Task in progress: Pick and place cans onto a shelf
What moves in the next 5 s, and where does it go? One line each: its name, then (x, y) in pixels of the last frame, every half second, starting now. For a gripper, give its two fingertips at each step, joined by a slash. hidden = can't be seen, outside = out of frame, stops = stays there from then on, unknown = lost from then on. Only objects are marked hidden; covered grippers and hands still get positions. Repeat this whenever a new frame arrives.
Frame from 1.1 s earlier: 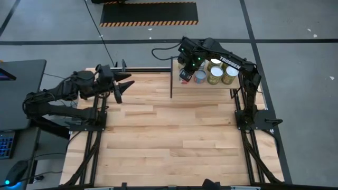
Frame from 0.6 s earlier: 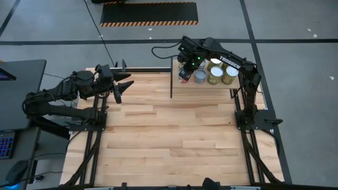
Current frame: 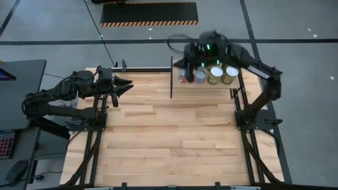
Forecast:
robot's left gripper: (132, 81)/(134, 85) (138, 86)/(138, 86) (136, 75)/(137, 76) (129, 99)/(128, 101) (139, 108)/(139, 108) (134, 115)/(134, 116) (126, 122)/(126, 122) (129, 122)/(129, 122) stops
robot's right gripper: (173, 65)/(173, 64) (189, 96)/(188, 96) (198, 98)/(198, 97) (213, 106)/(212, 106) (220, 112)/(219, 111) (214, 113)/(214, 113) stops

